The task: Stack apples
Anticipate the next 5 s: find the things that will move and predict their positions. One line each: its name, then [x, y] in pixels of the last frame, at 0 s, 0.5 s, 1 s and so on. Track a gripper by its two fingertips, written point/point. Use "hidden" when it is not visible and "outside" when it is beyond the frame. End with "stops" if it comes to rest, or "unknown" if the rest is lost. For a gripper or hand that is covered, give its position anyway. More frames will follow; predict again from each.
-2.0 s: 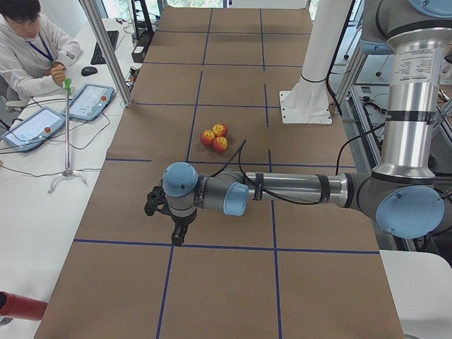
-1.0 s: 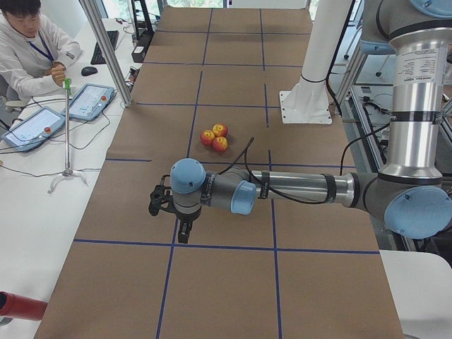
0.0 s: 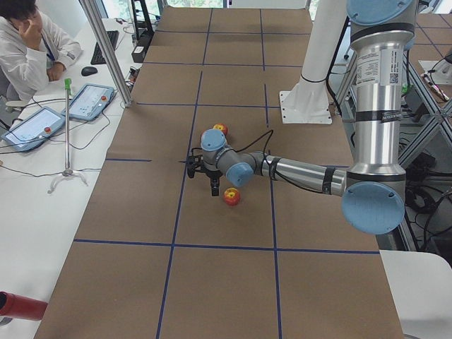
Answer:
red-yellow apple: [232, 197] [232, 197] [232, 197] [232, 196] [231, 186] [225, 160] [219, 134] [219, 133] stops
robot's left gripper: [215, 194]/[215, 176] [223, 199]/[222, 181] [228, 204]/[228, 186] [232, 205]/[233, 188] [234, 201]/[234, 188] [229, 168]/[228, 154] [220, 137]/[217, 125] [218, 133]/[214, 123] [222, 138]/[219, 128] stops

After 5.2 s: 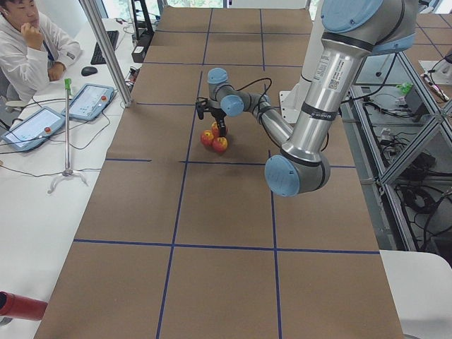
robot's left gripper: [222, 137]/[219, 127] [220, 138]/[218, 128] [221, 138]/[218, 127] [219, 135]/[216, 121] [208, 134]/[208, 119] [197, 161]/[202, 144] [191, 197]/[200, 177] [208, 224]/[214, 201] [206, 226]/[213, 203] [193, 225]/[201, 201] [195, 235]/[201, 211]

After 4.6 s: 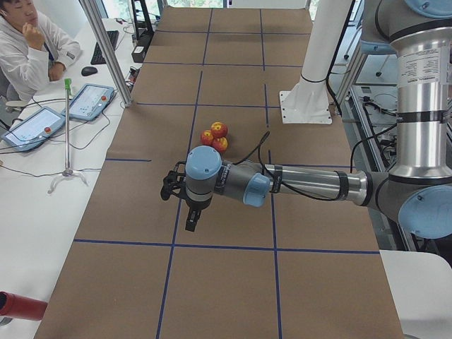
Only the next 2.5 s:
robot's left gripper: [192, 227]/[200, 203] [196, 236]/[202, 212] [201, 239]/[206, 215] [204, 242]/[209, 217] stops

